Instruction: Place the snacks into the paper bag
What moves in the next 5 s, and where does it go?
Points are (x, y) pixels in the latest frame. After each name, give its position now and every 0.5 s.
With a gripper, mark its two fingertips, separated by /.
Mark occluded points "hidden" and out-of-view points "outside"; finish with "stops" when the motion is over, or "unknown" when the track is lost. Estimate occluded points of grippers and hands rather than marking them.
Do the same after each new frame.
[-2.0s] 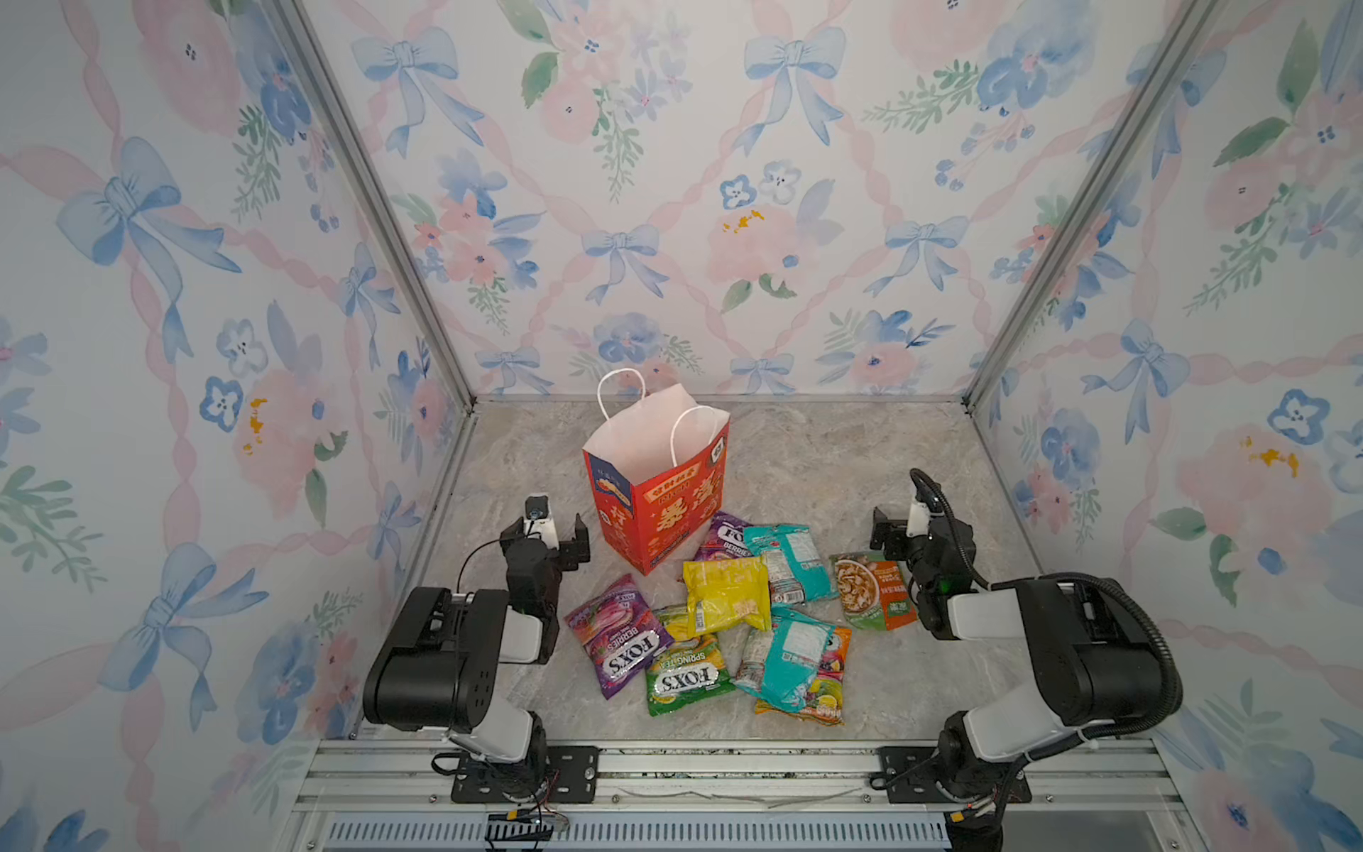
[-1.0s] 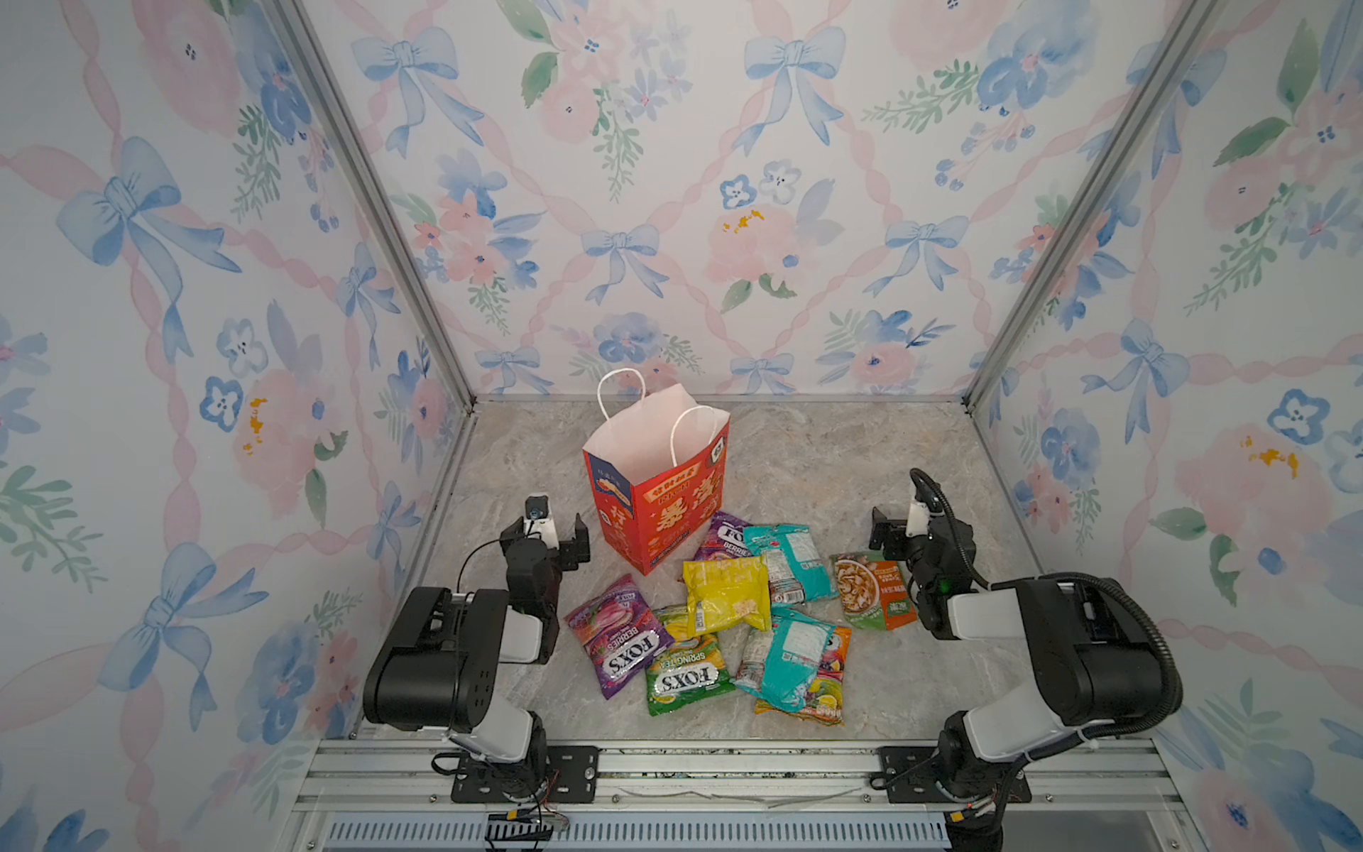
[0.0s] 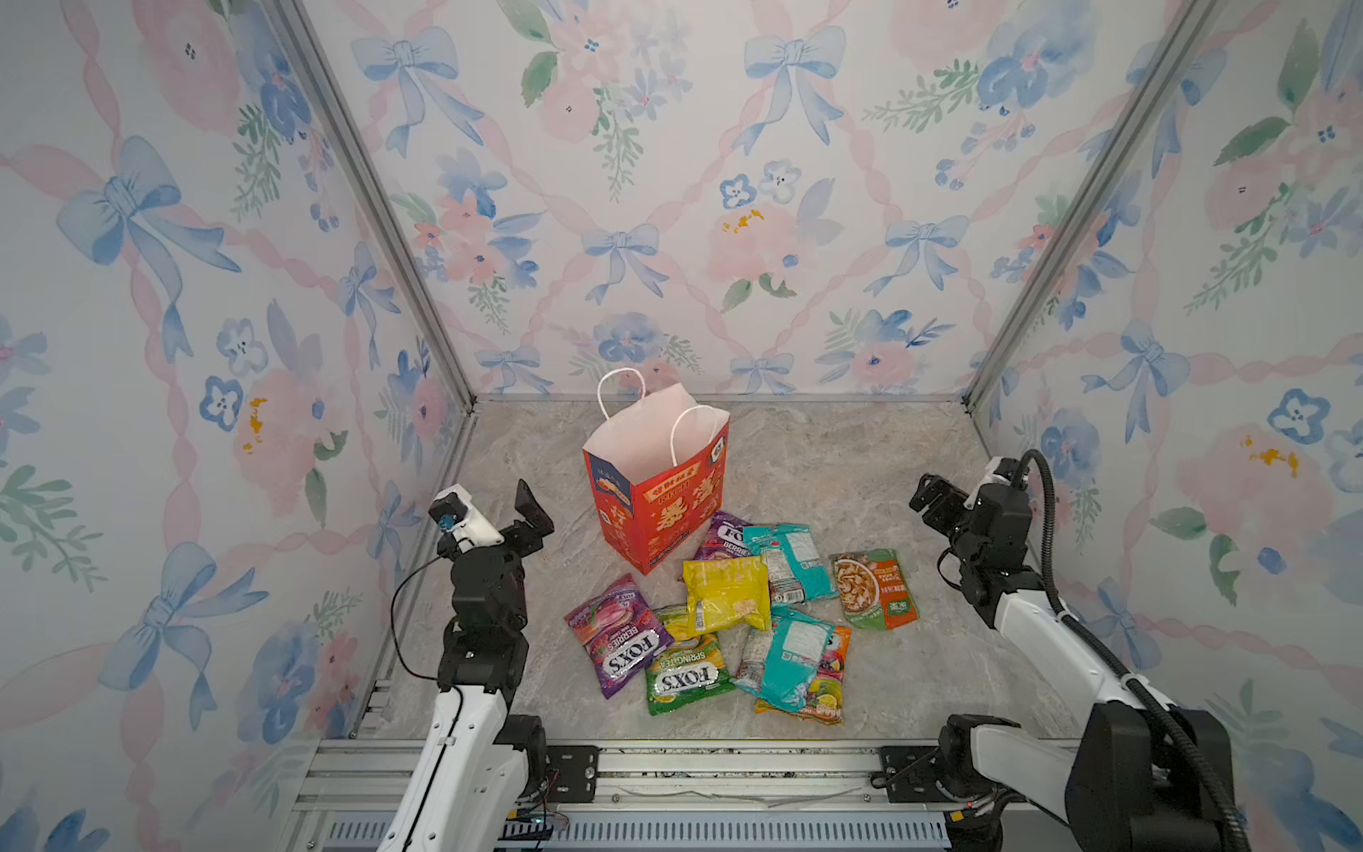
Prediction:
robot's left gripper: (469, 508)/(523, 483) (522, 401)/(557, 398) (575, 412)/(597, 415) (600, 422)/(622, 427) (608, 418)/(619, 422) (618, 421)/(619, 421) (617, 420)/(617, 420) (620, 427)/(621, 428) stops
robot's right gripper: (923, 478)/(967, 505) (877, 481)/(925, 499) (861, 486)/(909, 503) (856, 485)/(904, 501) (848, 487)/(897, 502) (783, 518)/(822, 526) (741, 574)/(773, 579) (800, 609)/(832, 621) (809, 643)/(838, 661) (798, 636)/(821, 653) (799, 637)/(806, 642)

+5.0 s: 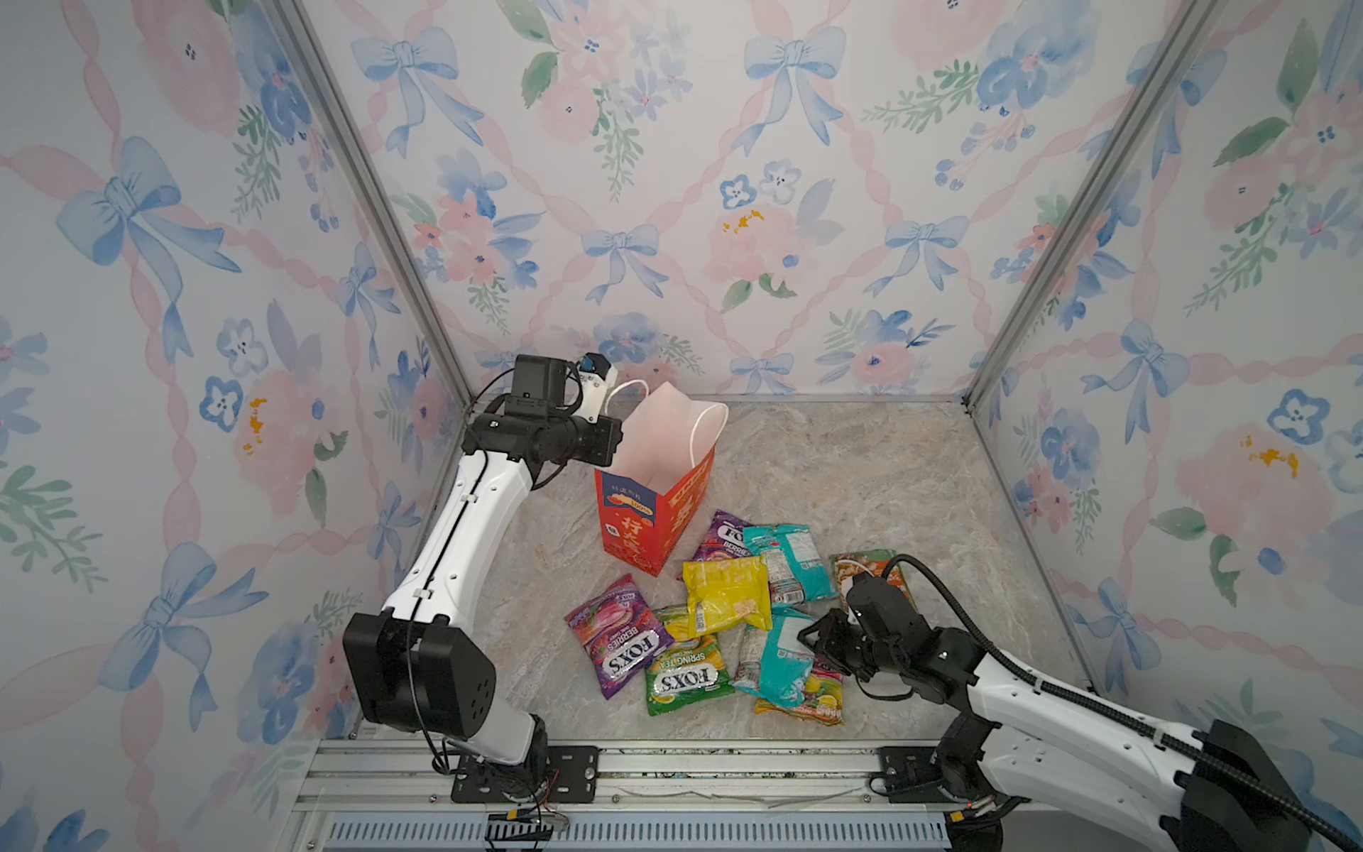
teal snack packet: (779, 656) (786, 638) (801, 583) (807, 532) (779, 453) (702, 406) (664, 392) (692, 392) (674, 408) (653, 409) (646, 403)
robot's right gripper: (798, 637)/(807, 644) (802, 616)/(804, 618) (813, 561)/(816, 562) (819, 508)/(823, 509) (789, 434)/(793, 435) (719, 390)/(723, 389) (677, 374)/(681, 374) (704, 373)/(708, 373) (680, 395)/(684, 395) (654, 392)/(658, 391) (649, 386)/(653, 386)

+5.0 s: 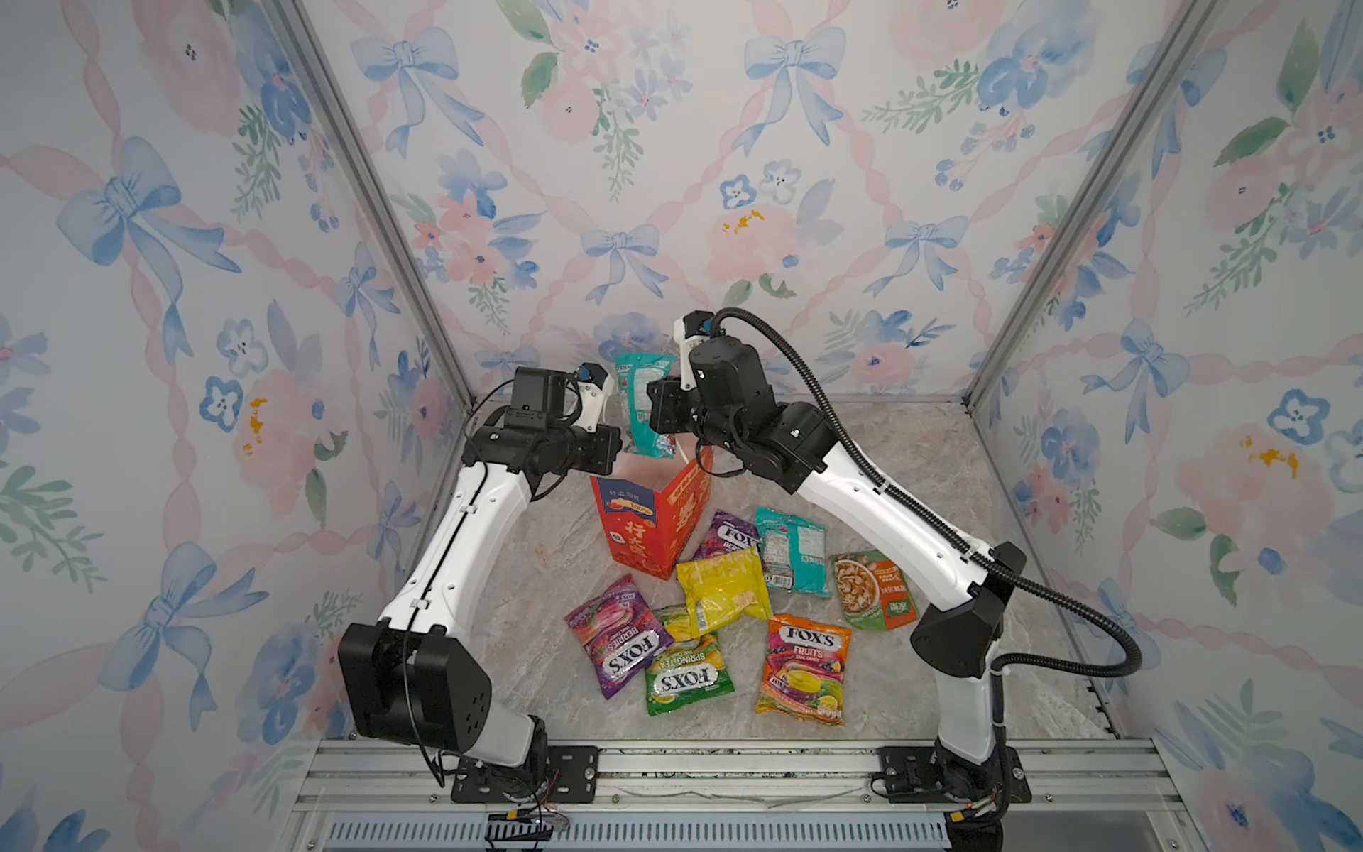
teal snack packet: (645, 403) (675, 430) (676, 437) (677, 443) (672, 472) (662, 492) stops
robot's right gripper: (649, 387)/(653, 387) (676, 414)/(680, 413) (688, 422)/(692, 422) (681, 428)/(685, 429) (683, 434)/(688, 435) (674, 416)/(712, 422) (723, 435)/(766, 439) (803, 584)/(855, 598) (835, 660)/(874, 682) (822, 665)/(852, 687) (816, 663)/(834, 677)

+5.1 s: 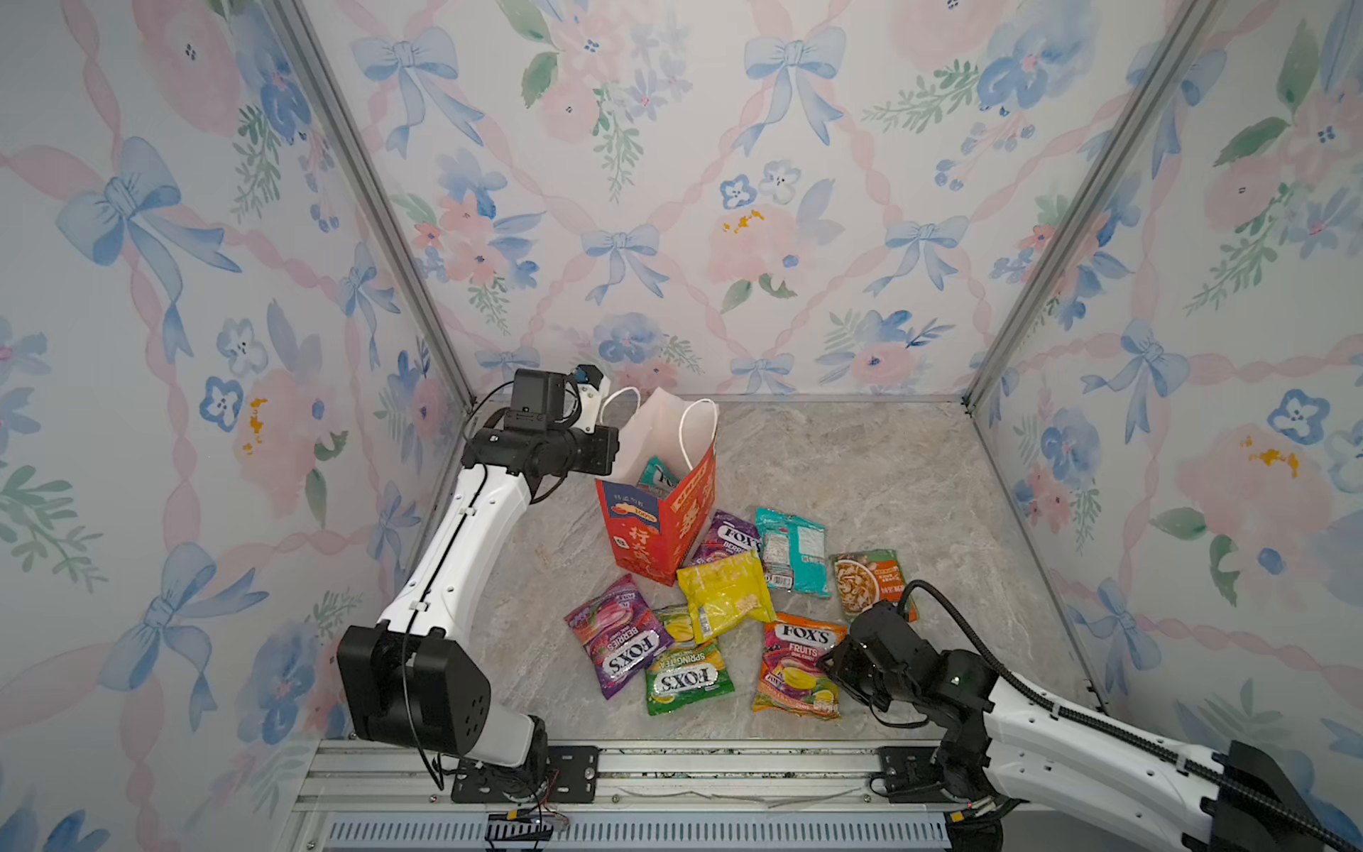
orange Fox's candy packet: (799, 665) (803, 629) (808, 593) (777, 492) (724, 423) (668, 395) (634, 385) (646, 401) (670, 415) (685, 428) (679, 432)
robot's right gripper: (819, 663)/(830, 673) (822, 644)/(825, 647) (827, 591)/(831, 594) (799, 486)/(804, 488) (750, 412)/(755, 412) (687, 390)/(692, 390) (651, 380)/(655, 380) (663, 393)/(668, 392) (695, 408)/(700, 408) (705, 426)/(710, 426) (696, 422)/(701, 423)

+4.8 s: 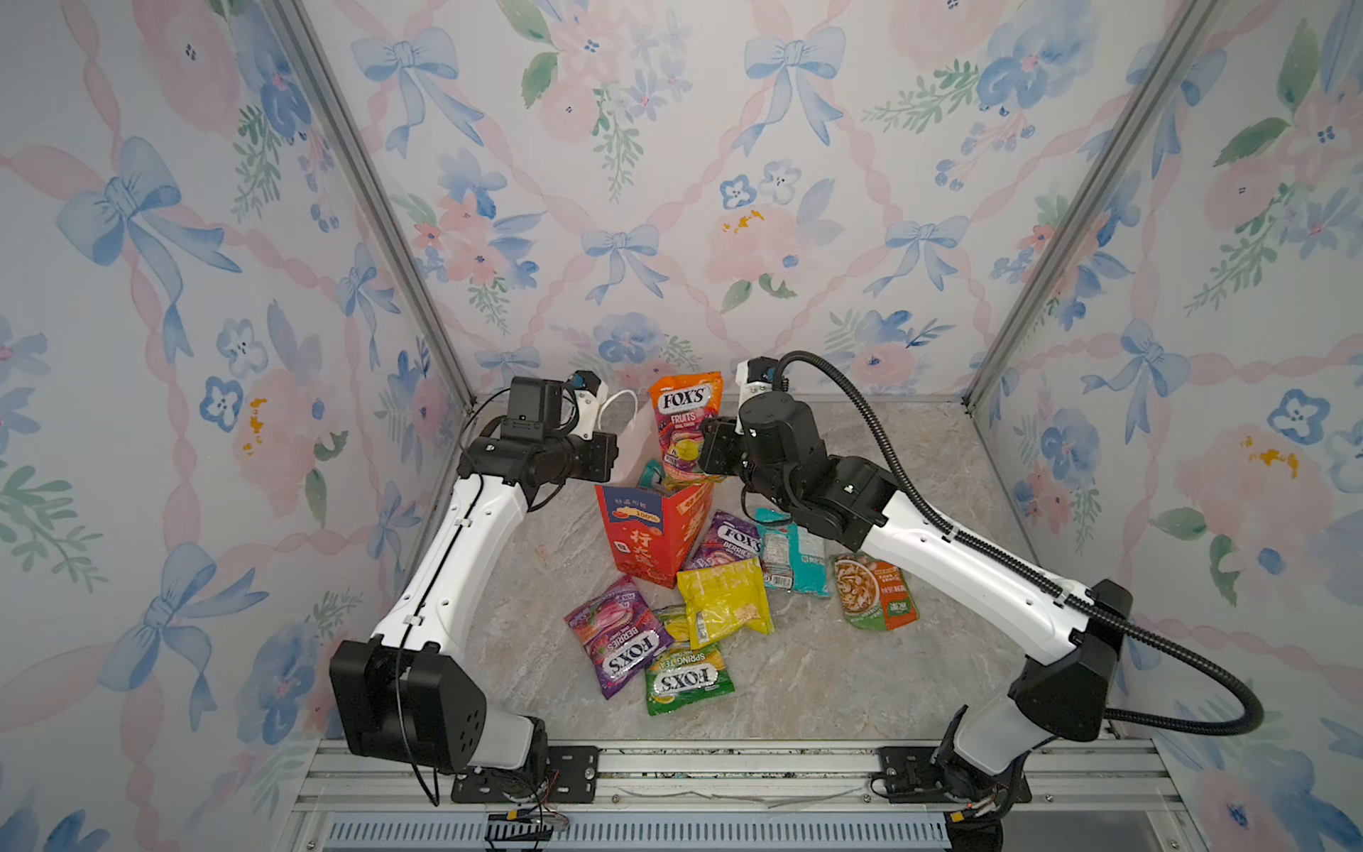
orange Fox's candy packet: (686, 430) (670, 434) (671, 436) (675, 448) (679, 481) stops
robot's right gripper: (705, 422)/(710, 422) (683, 426)/(687, 427) (682, 426)/(687, 427) (688, 433)/(698, 435) (674, 409)/(717, 420) (684, 423)/(732, 422) (750, 514)/(793, 514) (773, 602)/(805, 611) (772, 610)/(798, 622) (760, 609)/(785, 621) (748, 602)/(770, 612)

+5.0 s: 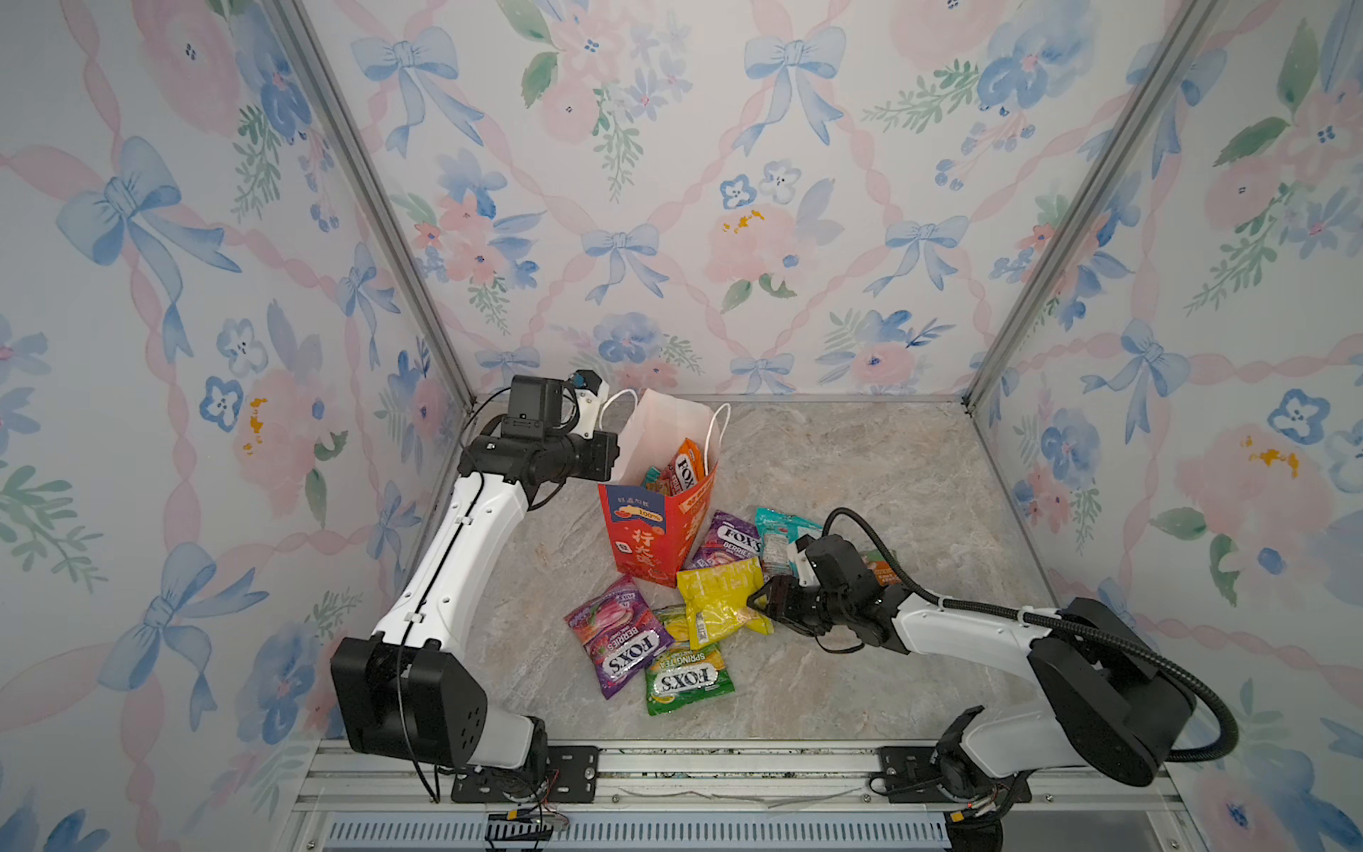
yellow snack packet: (724, 601) (718, 601) (728, 569) (744, 526) (766, 467) (783, 398) (736, 344) (688, 377) (684, 411) (684, 437) (671, 445)
robot's right gripper: (748, 602)/(770, 612) (753, 603)/(754, 603) (755, 570)/(756, 570) (773, 533)/(774, 534) (803, 468)/(805, 468) (826, 402)/(827, 402) (779, 347)/(780, 347) (711, 376)/(712, 376) (722, 414)/(723, 413) (714, 431)/(715, 430) (694, 438)/(696, 438)

